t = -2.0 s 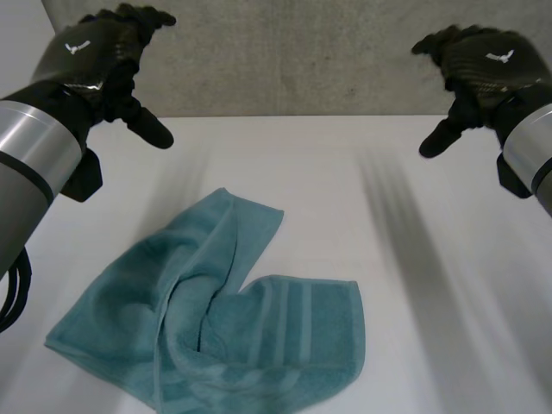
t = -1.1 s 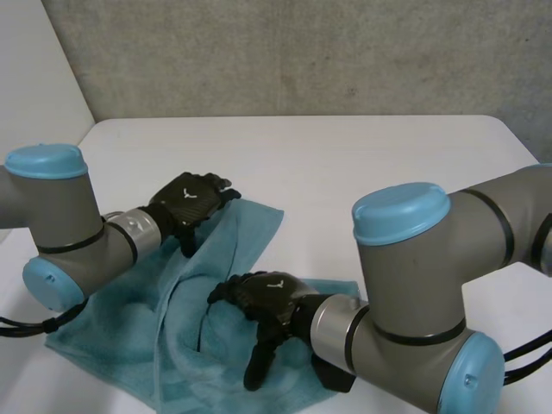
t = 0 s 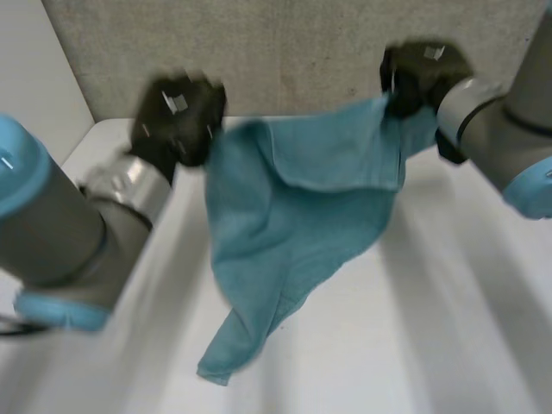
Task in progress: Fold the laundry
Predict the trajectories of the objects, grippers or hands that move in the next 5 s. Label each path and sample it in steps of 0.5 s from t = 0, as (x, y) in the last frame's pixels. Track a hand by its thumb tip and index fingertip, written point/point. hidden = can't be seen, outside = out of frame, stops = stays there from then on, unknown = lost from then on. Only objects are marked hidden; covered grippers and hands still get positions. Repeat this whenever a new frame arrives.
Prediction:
teal towel: (292, 210) (300, 254) (289, 246) (306, 263) (308, 264) (309, 265) (309, 265) (306, 261) (290, 241) (275, 221) (279, 214)
left robot hand: (203, 157)/(217, 128) (219, 214)/(233, 189) (224, 171)/(239, 138) (239, 175)/(260, 141) (263, 225)/(297, 190) (282, 266)/(324, 233) (280, 269)/(318, 246) (275, 258)/(310, 234) (246, 215)/(273, 186) (217, 172)/(236, 138) (202, 176)/(216, 141)
right robot hand: (392, 110)/(386, 87) (407, 195)/(398, 129) (393, 284)/(375, 211) (382, 257)/(370, 241) (418, 259)/(410, 241) (445, 262)/(441, 242) (442, 266)/(438, 246) (430, 266)/(428, 246) (379, 269)/(383, 241) (328, 272)/(337, 236) (336, 246)/(342, 216)

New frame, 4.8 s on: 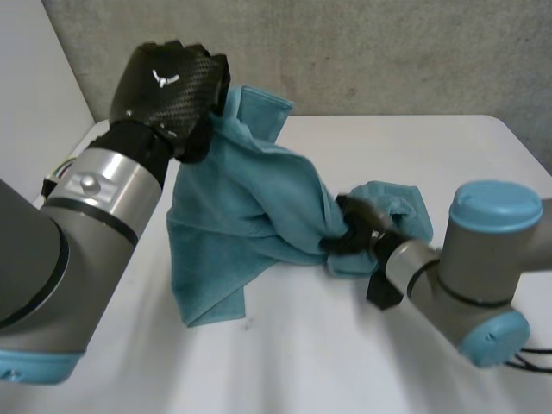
teal towel: (269, 210) (293, 220) (312, 235) (315, 245) (312, 241) (299, 233) (297, 242) (303, 250) (303, 253) (315, 173) (313, 98)
left robot hand: (204, 148)/(219, 112) (200, 217)/(212, 185) (211, 272)/(220, 235) (245, 263)/(278, 226) (241, 241)/(265, 216) (189, 213)/(203, 188) (179, 241)/(197, 208) (188, 278)/(211, 238) (174, 270)/(195, 235) (161, 246)/(178, 220) outside
right robot hand: (323, 246)/(336, 214) (355, 246)/(350, 220) (379, 254)/(358, 232) (378, 277)/(357, 254) (380, 277)/(358, 253) (395, 259)/(378, 235) (406, 259)/(389, 236) (408, 270)/(389, 248) (427, 270)/(403, 247) (452, 266)/(423, 241) outside

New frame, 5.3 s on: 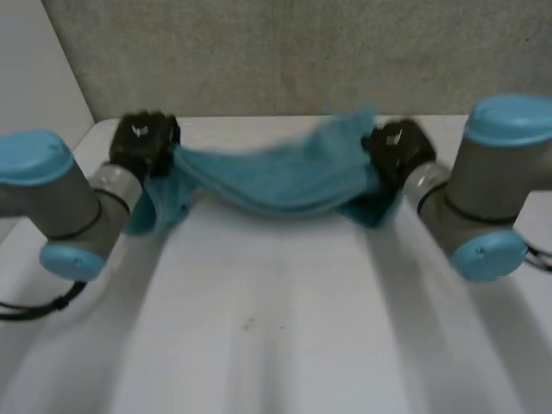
teal towel: (278, 177) (281, 210) (293, 209) (309, 208) (307, 228) (302, 239) (300, 234) (300, 240) (299, 247) (298, 255) (298, 263)
left robot hand: (165, 168)/(175, 145) (172, 233)/(189, 199) (186, 262)/(200, 229) (206, 280)/(218, 245) (180, 274)/(191, 241) (217, 298)/(233, 259) (234, 323)/(250, 281) (224, 305)/(237, 270) (202, 280)/(214, 249) (176, 254)/(187, 225) (151, 227)/(161, 202)
right robot hand: (383, 188)/(368, 155) (379, 236)/(368, 210) (383, 161)/(366, 132) (378, 124)/(362, 94) (396, 155)/(381, 129) (389, 168)/(375, 143) (389, 162)/(376, 135) (388, 171)/(375, 146) (401, 188)/(384, 164) (417, 207)/(397, 184) (434, 226)/(410, 204)

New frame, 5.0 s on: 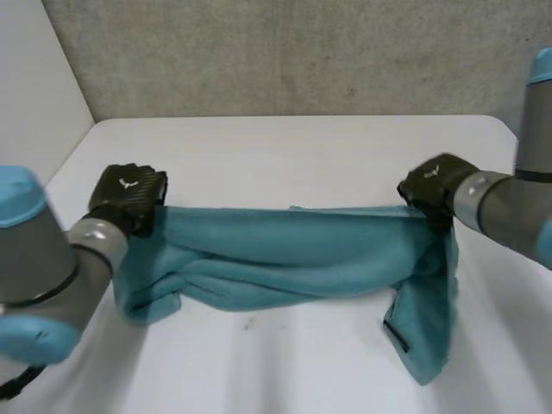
teal towel: (298, 263) (299, 161) (306, 186) (308, 199) (309, 181) (304, 132) (298, 128) (290, 190) (290, 188) (298, 197) (303, 207)
left robot hand: (151, 227)/(161, 202) (122, 123)/(130, 97) (112, 166)/(119, 141) (109, 177)/(116, 152) (105, 154)/(112, 129) (96, 94)/(105, 69) (98, 100)/(107, 74) (116, 203)/(122, 179) (101, 197)/(107, 174) (85, 238)/(94, 217) (100, 223)/(112, 183)
right robot hand: (434, 226)/(410, 204) (426, 140)/(411, 113) (410, 220)/(405, 186) (423, 250)/(433, 217) (451, 210)/(461, 187) (487, 92)/(485, 71) (487, 80)/(478, 58) (433, 228)/(421, 200) (452, 251)/(452, 213) (515, 246)/(505, 227) (510, 235)/(500, 201)

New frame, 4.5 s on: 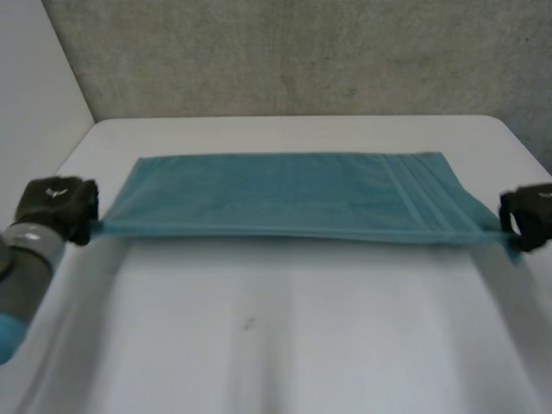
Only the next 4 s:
teal towel: (298, 197) (303, 207) (309, 217) (315, 227) (346, 230) (378, 234) (380, 234) (333, 236) (313, 239)
left robot hand: (85, 238)/(94, 217) (100, 223)/(112, 183) (115, 207)/(131, 150) (130, 191)/(149, 116) (133, 205)/(149, 126) (136, 218)/(149, 136) (135, 222)/(145, 138) (147, 217)/(162, 132) (214, 241)/(238, 166)
right robot hand: (515, 246)/(505, 227) (510, 235)/(500, 201) (505, 225)/(494, 175) (499, 214)/(488, 148) outside outside (430, 143)/(415, 115) (338, 205)/(311, 157) (358, 262)/(337, 219)

